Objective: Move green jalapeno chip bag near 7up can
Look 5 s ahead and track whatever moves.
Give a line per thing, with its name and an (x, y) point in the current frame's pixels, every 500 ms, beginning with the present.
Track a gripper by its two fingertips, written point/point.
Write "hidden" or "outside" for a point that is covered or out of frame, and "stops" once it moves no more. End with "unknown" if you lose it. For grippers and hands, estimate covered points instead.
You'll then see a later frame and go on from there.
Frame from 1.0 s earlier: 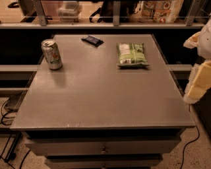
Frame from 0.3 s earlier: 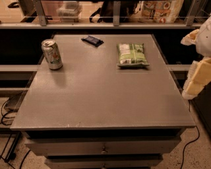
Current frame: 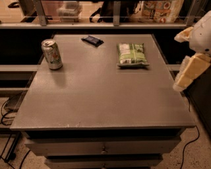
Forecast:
green jalapeno chip bag: (132, 55) (132, 55) (132, 55) (132, 55) (132, 55) (132, 55) (131, 55) (126, 54) (123, 52) (116, 47) (108, 44)
robot gripper with yellow fingers: (176, 88)/(176, 39) (164, 81)/(168, 37) (156, 77)/(163, 38) (147, 75)/(159, 41) (138, 72)/(154, 44) (132, 74)/(149, 48) (128, 72)/(142, 52) (131, 65)/(136, 57) (130, 58)/(133, 54) (124, 50)/(127, 45) (120, 41)/(122, 36)

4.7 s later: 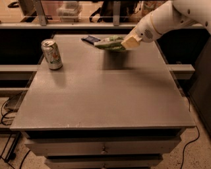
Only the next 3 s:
green jalapeno chip bag: (113, 44) (106, 44) (103, 45) (92, 51) (82, 57) (76, 62) (75, 66)
silver 7up can: (52, 54) (52, 54) (52, 54) (52, 54) (50, 55) (48, 55) (48, 55)
robot gripper with yellow fingers: (122, 45)/(125, 40) (118, 39)/(120, 34) (114, 38)/(116, 33) (102, 44)/(105, 38) (93, 52)/(95, 46) (87, 62)/(90, 50) (85, 75)/(93, 45)

